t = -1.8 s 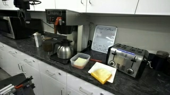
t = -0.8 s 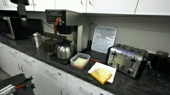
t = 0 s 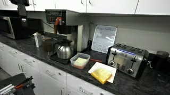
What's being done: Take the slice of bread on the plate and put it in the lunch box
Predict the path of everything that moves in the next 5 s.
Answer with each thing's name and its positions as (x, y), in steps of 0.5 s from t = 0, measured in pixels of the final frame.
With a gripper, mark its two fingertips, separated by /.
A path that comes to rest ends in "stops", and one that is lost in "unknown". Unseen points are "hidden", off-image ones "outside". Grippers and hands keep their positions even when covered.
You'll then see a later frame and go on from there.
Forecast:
gripper: (26, 26)/(25, 27) (35, 33)/(41, 31) (40, 42)/(49, 38) (40, 41)/(49, 38) (62, 47)/(69, 39) (65, 48)/(71, 40) (65, 48)/(72, 40) (76, 54)/(84, 44) (78, 58)/(87, 48) (78, 58)/(87, 48) (83, 61)/(92, 50)

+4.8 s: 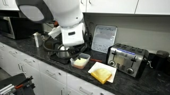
gripper: (80, 59)/(89, 48) (83, 65)/(92, 54) (83, 67)/(92, 56) (83, 67)/(92, 56) (87, 72)/(96, 60) (90, 76)/(99, 67) (91, 82)/(100, 73) (93, 82)/(102, 73) (95, 80)/(104, 71) (97, 78)/(105, 69) (97, 78)/(103, 72)

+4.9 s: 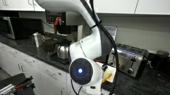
slice of bread: (101, 75) (102, 75) (102, 77) (100, 76) (99, 75) (97, 73) (96, 71) (92, 63) (88, 53) (81, 45) hidden
gripper: (96, 78)/(103, 71) (98, 78)/(102, 75) (98, 79)/(100, 77) (96, 79)/(98, 77) (94, 76)/(96, 74) (93, 73)/(95, 71) (94, 74)/(95, 71) (93, 65)/(95, 62) (90, 55)/(91, 53) (79, 44)/(80, 42) (73, 45)/(74, 43)

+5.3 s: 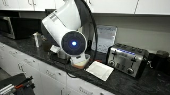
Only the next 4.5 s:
slice of bread: hidden hidden (82, 60) (81, 61) (81, 62) (80, 62) (79, 62) (78, 62) (77, 61) (78, 63)
clear plastic lunch box: (80, 61) (80, 61) (80, 61) (81, 61) (81, 61) (81, 62) (79, 63) (78, 63) stops
gripper: (74, 49)/(75, 47) (78, 55)/(79, 53) (79, 57)/(80, 55) (81, 58)/(82, 56) (82, 58)/(84, 56) (82, 59)/(84, 55) (81, 61)/(85, 55) (81, 61)/(86, 53) (80, 59)/(85, 51) (82, 63)/(86, 55)

